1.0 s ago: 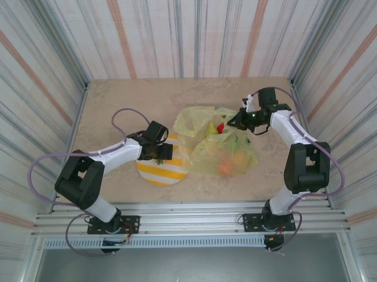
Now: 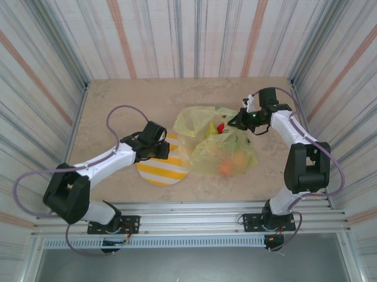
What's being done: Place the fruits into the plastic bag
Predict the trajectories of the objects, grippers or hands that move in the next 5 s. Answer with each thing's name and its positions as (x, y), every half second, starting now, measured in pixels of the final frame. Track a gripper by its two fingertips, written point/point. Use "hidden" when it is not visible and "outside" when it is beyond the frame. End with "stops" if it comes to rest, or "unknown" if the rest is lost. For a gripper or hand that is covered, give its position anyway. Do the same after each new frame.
red strawberry: hidden hidden (196, 137) (205, 129) (215, 122) (213, 122) stops
robot's left gripper: (156, 149)/(168, 151) (174, 142)/(185, 144) (191, 139)/(202, 141) (206, 133)/(216, 136) (207, 124)/(219, 126) (205, 124)/(219, 126) (200, 126)/(216, 129) (195, 129)/(211, 132) (193, 134)/(209, 138) (174, 146)/(190, 147) (187, 152)/(190, 152)

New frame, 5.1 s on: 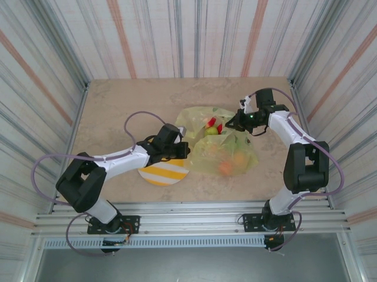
red strawberry: (210, 122) (207, 120) (211, 117) (216, 108) (215, 104) (210, 107) (208, 106) stops
translucent yellow-green plastic bag: (214, 142) (216, 130) (216, 129) (219, 119) (220, 114) (214, 118) (207, 119) (201, 120) stops
red-orange round fruit: (225, 168) (218, 163) (214, 159) (215, 148) (217, 141) (214, 143) stops
yellow-orange round fruit: (239, 159) (229, 164) (224, 161) (226, 151) (229, 142) (227, 142) stops
small orange fruit: (213, 149) (215, 140) (212, 138) (218, 129) (218, 123) (210, 125) stops
robot's left gripper: (189, 151)/(190, 151) (203, 130)/(203, 130) (196, 120)/(196, 120) (203, 111)/(203, 111) (208, 108)/(208, 108) (191, 110)/(203, 111) (169, 111)/(187, 113) (122, 131)/(143, 128) (107, 137)/(129, 135) (108, 134)/(128, 132) (115, 132)/(135, 133)
robot's right gripper: (226, 126)/(226, 126) (236, 116)/(236, 116) (248, 114)/(248, 114) (248, 105)/(248, 105) (245, 98)/(245, 98) (242, 98)/(248, 101) (248, 94)/(262, 99) (256, 123)/(276, 130) (261, 139)/(280, 146) (258, 131)/(277, 135) (255, 129)/(274, 133)

